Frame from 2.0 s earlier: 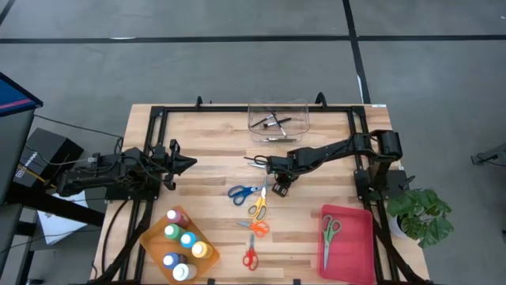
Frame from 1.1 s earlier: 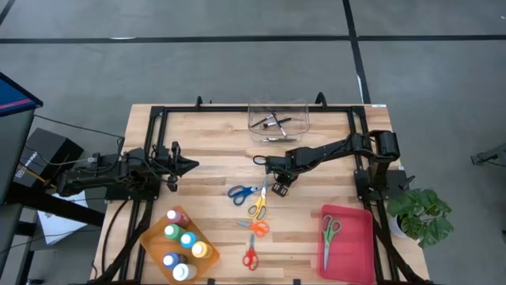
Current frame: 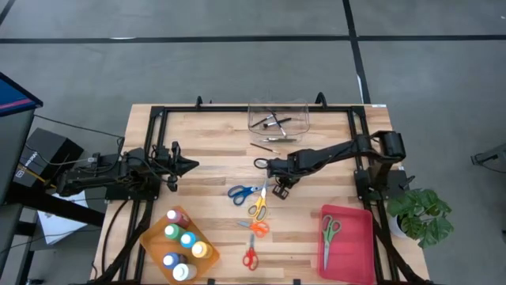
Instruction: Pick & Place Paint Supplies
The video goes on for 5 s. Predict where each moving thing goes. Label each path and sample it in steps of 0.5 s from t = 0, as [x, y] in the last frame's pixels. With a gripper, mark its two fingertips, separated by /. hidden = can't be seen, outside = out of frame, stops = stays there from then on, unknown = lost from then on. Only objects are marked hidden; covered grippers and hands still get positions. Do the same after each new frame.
robot's right gripper: [283, 181]/[283, 181] [282, 180]/[282, 180] [286, 188]/[290, 180] [285, 190]/[288, 183] [286, 193]/[288, 186] [292, 189]/[292, 188] [289, 192]/[289, 192] [288, 189]/[288, 189] [289, 171]/[293, 165] [289, 160]/[295, 156] [289, 168]/[297, 164]

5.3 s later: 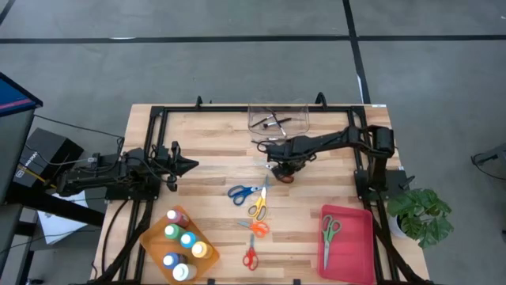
black and red scissors: [276, 170] [276, 177] [273, 177] [281, 190] [283, 196] [283, 196] [282, 196] [281, 195] [281, 193] stops
robot's right gripper: [291, 171]/[293, 170] [292, 175]/[293, 175] [289, 176]/[289, 176] [291, 184]/[291, 184] [297, 183]/[297, 183] [284, 183]/[288, 179] [279, 188]/[287, 180] [276, 188]/[283, 181] [288, 199]/[295, 191] [283, 206]/[288, 200] [285, 207]/[290, 202]

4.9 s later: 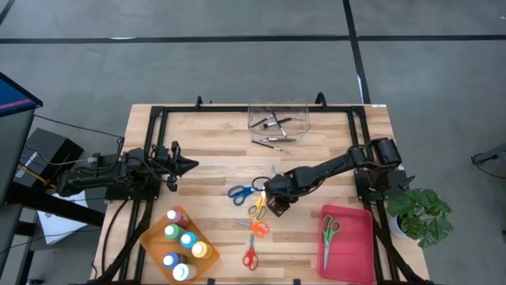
black and red scissors: [279, 188] [284, 196] hidden hidden hidden [299, 204] [325, 214] [344, 227] [345, 241] stops
orange scissors: [255, 227] [255, 227] [255, 230] [255, 237] stops
robot's right gripper: [283, 205]/[287, 200] [297, 214]/[302, 209] [299, 216]/[300, 215] [297, 211]/[298, 211] [296, 207]/[296, 206] [317, 212]/[317, 211] [342, 224]/[342, 224] [360, 238]/[361, 238] [366, 251]/[366, 251] [368, 256]/[368, 256] [367, 255]/[369, 255]

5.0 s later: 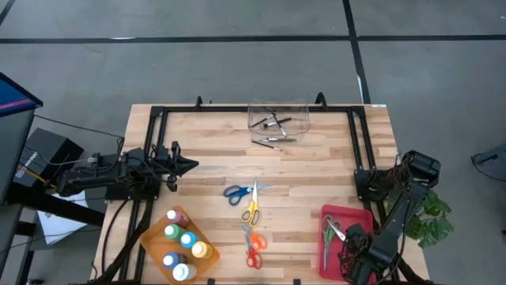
black and red scissors: [346, 241] [347, 243] [351, 246] [353, 245] stops
robot's right gripper: [367, 255]/[369, 255] [361, 257]/[366, 254] [339, 238]/[347, 231] [337, 239]/[346, 231] [342, 239]/[344, 237] [344, 240]/[347, 238] [349, 238]/[354, 237] [343, 235]/[347, 233] [303, 215]/[308, 210] [264, 191]/[271, 181] [233, 197]/[235, 183]

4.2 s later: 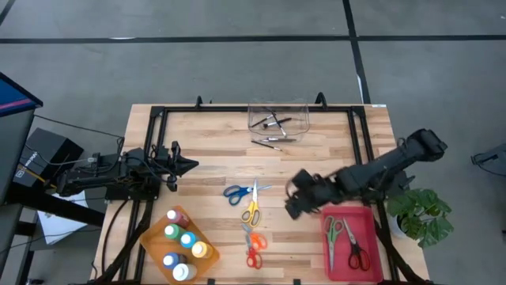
robot's right gripper: [286, 202]/[293, 195] [248, 193]/[252, 181] [225, 206]/[225, 192] [231, 211]/[230, 197] [232, 211]/[232, 200] [236, 204]/[236, 202] [237, 204]/[237, 203] [238, 197]/[238, 197] [238, 197]/[238, 190] [226, 198]/[227, 188] [231, 195]/[232, 187]

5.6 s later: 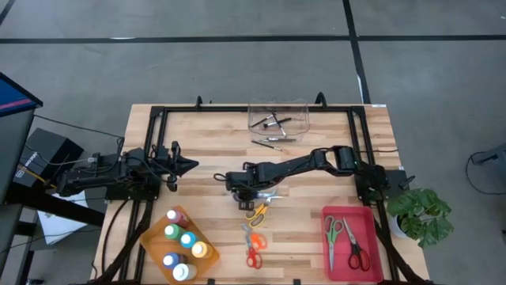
blue scissors: [254, 196] [256, 191] [256, 191] [256, 190] [257, 189] [257, 188] [257, 188] [258, 187] [259, 187] hidden hidden
robot's right gripper: [242, 192]/[242, 186] [246, 188]/[246, 187] [243, 189]/[243, 189] [242, 189]/[242, 189] [244, 191]/[244, 191] [244, 196]/[244, 189] [247, 196]/[247, 192] [249, 194]/[249, 193] [251, 194]/[251, 193] [252, 201]/[252, 200] [255, 206]/[255, 205]

